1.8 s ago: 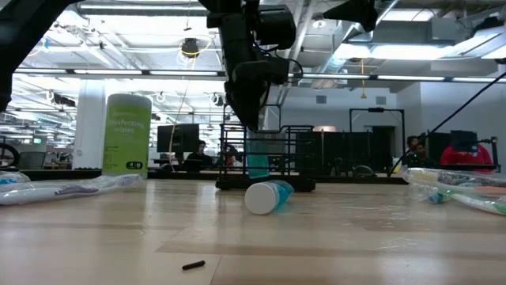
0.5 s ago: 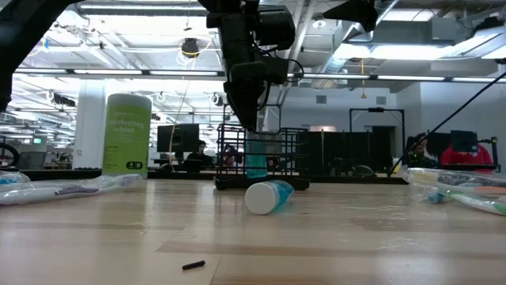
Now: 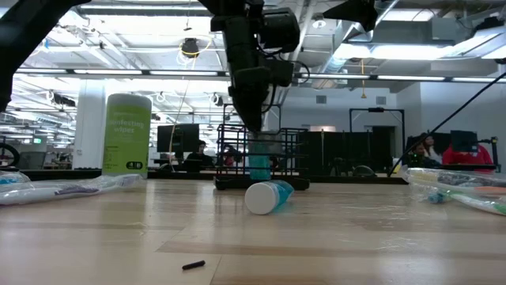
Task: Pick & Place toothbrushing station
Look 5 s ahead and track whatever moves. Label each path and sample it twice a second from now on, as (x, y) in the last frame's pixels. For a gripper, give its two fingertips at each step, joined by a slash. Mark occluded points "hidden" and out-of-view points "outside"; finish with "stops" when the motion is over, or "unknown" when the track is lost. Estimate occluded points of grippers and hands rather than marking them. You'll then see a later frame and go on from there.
robot's left gripper: (254, 144)/(255, 143) (251, 139)/(252, 139) (253, 139)/(255, 138) (257, 125)/(260, 123) (258, 100)/(268, 93) (250, 45)/(266, 27) (202, 50)/(219, 26) (190, 57)/(205, 22) (172, 46)/outside (142, 27)/outside (124, 11)/outside
robot's right gripper: outside/(324, 15) outside/(324, 15) outside/(324, 15) outside/(324, 15) outside/(324, 14) outside/(327, 8) outside/(327, 5) outside/(320, 19) outside/(365, 58) (325, 103)/(299, 112) (296, 148)/(264, 144)

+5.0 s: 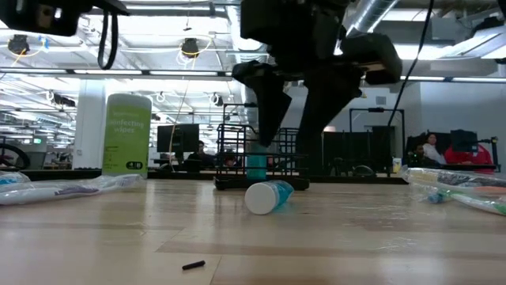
blue mouthwash bottle with white cap: (269, 196) (269, 196) (263, 196) (255, 195) (259, 195) (260, 195) (266, 195) (266, 195) (265, 195) (267, 195) (271, 196)
robot's left gripper: (124, 11)/outside (113, 7)/outside (109, 5)/outside (111, 4)/outside (112, 4)/outside (111, 6)/outside (114, 10)/outside (113, 14)/outside (114, 20)/outside stops
robot's right gripper: (296, 148)/(264, 144) (290, 176)/(254, 168) (280, 186)/(246, 176) (295, 204)/(259, 193) (291, 201)/(271, 198) (294, 201)/(273, 198) (298, 202)/(280, 200) (300, 202)/(279, 200) (289, 193)/(269, 190) (277, 186)/(262, 181) (278, 160)/(271, 160)

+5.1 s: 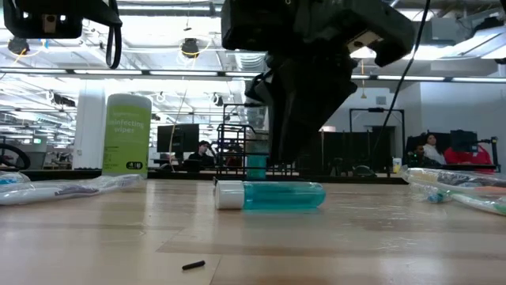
robot's left gripper: (114, 22)/outside (118, 24)/outside (118, 24)/outside (123, 26)/outside (123, 26)/outside (122, 26)/outside (119, 24)/outside (125, 25)/outside (126, 26)/outside (126, 26)/outside (132, 29)/outside
robot's right gripper: (282, 160)/(275, 160) (285, 173)/(265, 173) (300, 191)/(274, 189) (309, 180)/(293, 181) (286, 160)/(284, 160) (289, 159)/(287, 160) (280, 152)/(275, 163) (272, 167)/(267, 176) (285, 200)/(281, 206) (307, 207)/(281, 207) (300, 212)/(276, 211)

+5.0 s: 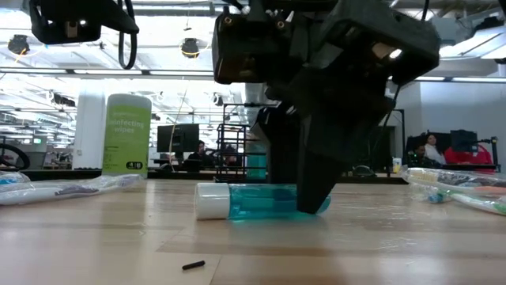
blue mouthwash bottle with white cap: (263, 201) (261, 199) (270, 179) (266, 88) hidden hidden hidden (205, 1) (210, 1) hidden hidden
robot's left gripper: (132, 29)/outside (132, 29)/outside (132, 36)/outside (110, 24)/outside (124, 0)/outside outside outside outside outside outside outside
robot's right gripper: (300, 212)/(276, 211) (291, 217)/(280, 217) (295, 182)/(285, 188) (281, 41)/(273, 74) outside outside outside/(231, 12) outside/(224, 14) outside outside outside

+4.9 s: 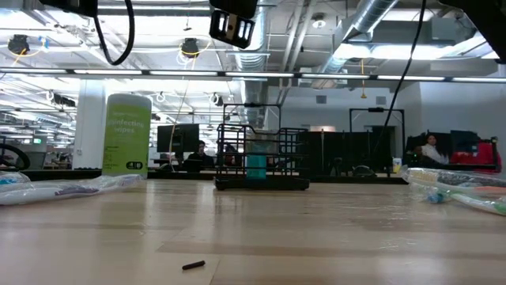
robot's left gripper: outside outside outside outside outside outside outside (207, 36)/(212, 25) (226, 58)/(231, 51) (245, 71)/(250, 65) (249, 82)/(254, 77)
robot's right gripper: outside outside outside outside outside outside/(214, 3) outside/(271, 18) outside outside outside outside

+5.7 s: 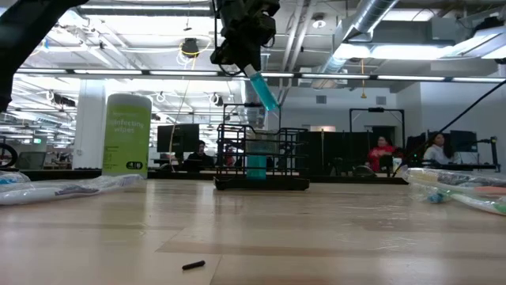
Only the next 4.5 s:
blue mouthwash bottle with white cap: (262, 88) (255, 90) (249, 92) (242, 93) (243, 93) (246, 93) (247, 93) (247, 93) (248, 95) (250, 97)
blue mouthwash bottle: (256, 153) (256, 153) (256, 153) (256, 153) (256, 153) (256, 153) (253, 152) (240, 151) stops
black wire caddy: (262, 155) (262, 155) (262, 155) (262, 155) (262, 155) (262, 155) (259, 155) (248, 152) stops
robot's left gripper: (252, 77)/(257, 72) (237, 80)/(242, 76) (235, 80)/(240, 76) (235, 79)/(239, 75) (236, 81)/(240, 77) (239, 80)/(243, 76) (239, 80)/(243, 76) (239, 80)/(243, 76) (239, 80)/(243, 76) (245, 84)/(249, 80)
robot's right gripper: outside outside (336, 62)/(338, 76) (333, 103)/(335, 106) (322, 136)/(322, 137) (316, 169)/(316, 169) (306, 174)/(306, 174) (293, 160)/(293, 160) (296, 182)/(296, 182) (296, 169)/(296, 169)

